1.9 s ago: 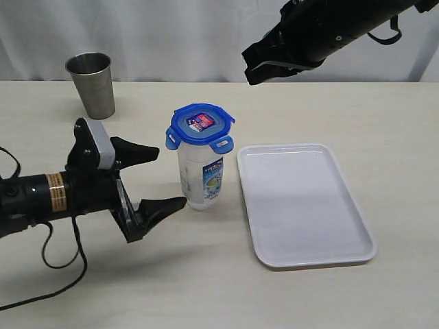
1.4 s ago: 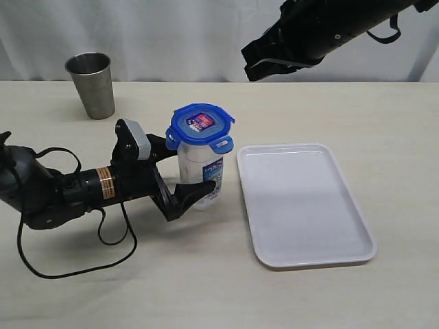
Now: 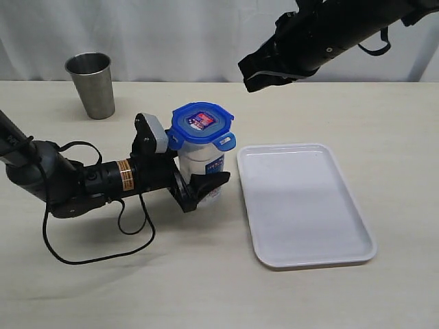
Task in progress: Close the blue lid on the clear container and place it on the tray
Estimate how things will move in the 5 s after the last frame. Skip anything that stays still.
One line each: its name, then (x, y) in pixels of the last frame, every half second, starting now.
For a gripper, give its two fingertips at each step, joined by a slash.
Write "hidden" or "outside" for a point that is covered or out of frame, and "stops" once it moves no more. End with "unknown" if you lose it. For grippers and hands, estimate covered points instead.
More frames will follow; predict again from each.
clear container with blue lid: (202, 153) (200, 150) (172, 156) (169, 160) (166, 164) (163, 168) (159, 167) (164, 169) (164, 170) (162, 168) (160, 165)
robot's left gripper: (207, 141)/(230, 176) (210, 145)/(229, 176) (188, 151)/(196, 188) (186, 164)/(189, 203) (186, 164)/(189, 203) (185, 164)/(188, 202) (181, 164)/(185, 201) (185, 166)/(188, 203) (186, 166)/(189, 204) (186, 166)/(189, 204) (182, 161)/(188, 196)
robot's right gripper: (246, 85)/(248, 84) (246, 84)/(248, 84) (226, 81)/(247, 77) (190, 109)/(217, 114) (175, 134)/(196, 136) (170, 141)/(190, 143) (158, 144)/(176, 148) (167, 131)/(190, 128) (166, 148)/(172, 121) (172, 175)/(172, 146) (167, 175)/(166, 147)

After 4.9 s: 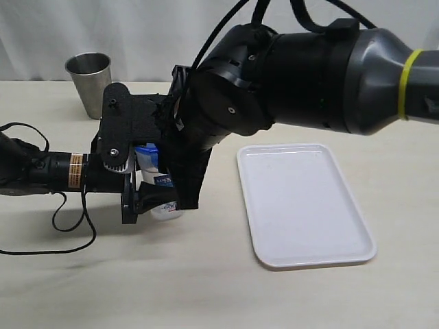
clear container with blue lid: (160, 167) (158, 159) (156, 157) (156, 157) (164, 162) (166, 174) (166, 179) (166, 181) (169, 169) (172, 156) (173, 153)
robot's left gripper: (183, 162)/(188, 198) (177, 154)/(185, 187) (175, 153)/(184, 185) (175, 151)/(184, 184) (187, 153)/(186, 198) (194, 151)/(191, 197) (194, 155)/(190, 201) (192, 156)/(187, 205) (191, 159)/(184, 212) (187, 139)/(195, 179) (185, 139)/(196, 174)
robot's right gripper: (167, 173)/(166, 145) (165, 169)/(163, 142) (163, 165)/(163, 140) (162, 163)/(161, 140) (163, 124)/(173, 79) (163, 173)/(170, 136) (162, 186)/(166, 155) (164, 199)/(166, 176) (171, 206)/(173, 183) (196, 116)/(211, 101) (178, 121)/(185, 117)

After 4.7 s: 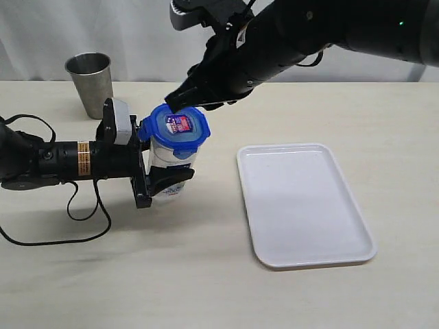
clear container with blue lid: (173, 151) (174, 154) (175, 156) (177, 157) (176, 157) (173, 156) (172, 155) (172, 155) (176, 146) (184, 127) (188, 140)
robot's left gripper: (185, 138)/(195, 174) (186, 142)/(195, 178) (184, 149)/(192, 184) (180, 150)/(189, 186) (180, 149)/(189, 185) (179, 149)/(189, 184) (176, 147)/(187, 180) (176, 146)/(186, 181) (182, 144)/(192, 180) (183, 116)/(198, 148) (206, 129)/(217, 168)
robot's right gripper: (186, 101)/(204, 91) (190, 128)/(193, 127) (209, 142)/(211, 141) (196, 117)/(219, 110) (162, 113)/(190, 110) (163, 138)/(187, 130) (162, 141)/(178, 131) (174, 144)/(189, 133) (154, 91)/(184, 72) (257, 60)/(260, 59) (240, 119)/(243, 119)

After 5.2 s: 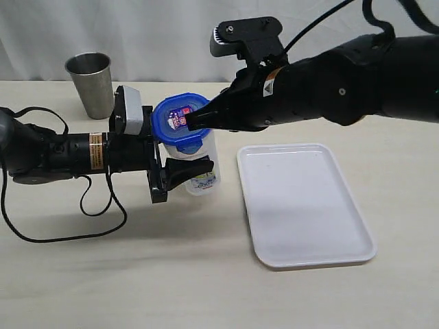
clear container with blue lid: (189, 143) (191, 150) (190, 148) (185, 118) (180, 116) (222, 115) (270, 142) (310, 162) (318, 154) (326, 147) (343, 140)
robot's left gripper: (206, 128)/(217, 167) (201, 137)/(215, 166) (197, 138)/(211, 163) (192, 101)/(207, 138) (190, 96)/(179, 139) (249, 106)/(218, 141) (313, 153)/(279, 183) (294, 148)/(298, 194) (296, 145)/(280, 187) (307, 150)/(319, 195) (353, 126)/(383, 166)
robot's right gripper: (211, 118)/(213, 117) (251, 71)/(253, 70) (293, 55)/(295, 54) (315, 44)/(318, 43) (342, 13)/(345, 12) (354, 16)/(357, 15) (354, 17)/(357, 16) (354, 14)/(357, 14) (353, 9)/(357, 8) (385, 4)/(388, 3) (406, 24)/(409, 24)

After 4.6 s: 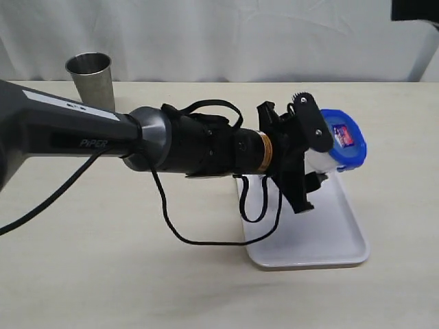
clear container with blue lid: (327, 145) (346, 139) (318, 162) (319, 163) (320, 164) (319, 162) (323, 164) (338, 187) (342, 193) (332, 186) (319, 178)
robot's left gripper: (311, 138)/(329, 182) (342, 129)/(371, 166) (318, 153)/(343, 185) (319, 154)/(344, 187) (320, 154)/(345, 187) (300, 153)/(331, 197) (282, 144)/(309, 192) (273, 139)/(301, 186) (201, 86)/(243, 127) (161, 57)/(210, 103) (166, 82)/(210, 128)
robot's right gripper: (410, 0)/(413, 0) (388, 37)/(391, 37) (367, 59)/(370, 58) (333, 121)/(335, 120) (318, 133)/(320, 133) (318, 133)/(320, 133) (319, 148)/(321, 147) (328, 116)/(332, 115) (330, 134)/(367, 133) (309, 170)/(349, 164) (299, 172)/(333, 168)

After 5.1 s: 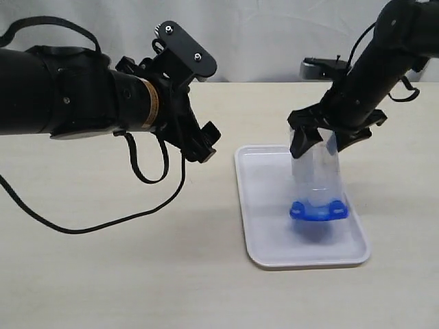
clear container with blue lid: (317, 176) (297, 126) (281, 102) (283, 97) (296, 96) (290, 74) (289, 77) (292, 87) (296, 96) (295, 119) (293, 116)
robot's left gripper: (171, 88)/(214, 135) (207, 123)/(245, 173) (236, 144)/(263, 177) (237, 128)/(239, 130) (204, 113)/(206, 114) (196, 91)/(198, 92) (231, 43)/(233, 43) (276, 60)/(277, 60) (276, 70)/(277, 70) (278, 86)/(279, 87) (282, 99)/(284, 100)
robot's right gripper: (293, 158)/(326, 155) (274, 100)/(306, 101) (267, 82)/(299, 85) (272, 66)/(304, 59) (306, 98)/(319, 48) (304, 96)/(276, 68) (283, 106)/(253, 79) (289, 122)/(258, 95) (290, 125)/(260, 97) (312, 133)/(271, 136) (308, 126)/(273, 140)

